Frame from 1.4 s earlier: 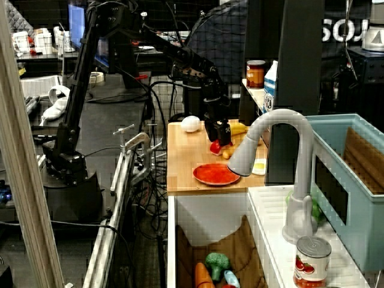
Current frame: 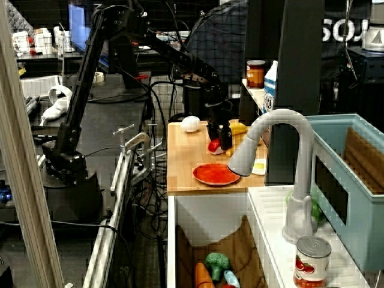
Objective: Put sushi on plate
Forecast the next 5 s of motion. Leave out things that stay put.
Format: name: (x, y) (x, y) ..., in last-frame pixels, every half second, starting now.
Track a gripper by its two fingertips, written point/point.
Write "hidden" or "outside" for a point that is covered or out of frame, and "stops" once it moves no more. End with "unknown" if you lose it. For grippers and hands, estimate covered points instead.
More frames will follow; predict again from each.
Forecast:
red and white toy sushi: (219, 145) (208, 137) (193, 133) (194, 134) (196, 135) (197, 136) (194, 144) (191, 152) (192, 155) (203, 157) (213, 174)
red plate: (217, 174) (217, 174) (217, 174) (220, 175) (223, 176) (226, 176) (227, 176) (227, 176) (227, 176) (226, 176) (223, 175)
black robot gripper: (214, 142)/(227, 149) (205, 135)/(215, 141) (190, 130)/(198, 137) (191, 132)/(199, 139) (193, 133)/(199, 141) (195, 134)/(200, 144) (191, 141)/(198, 150) (188, 149)/(195, 158) (190, 151)/(196, 160) (198, 151)/(205, 159) (197, 154)/(206, 160)

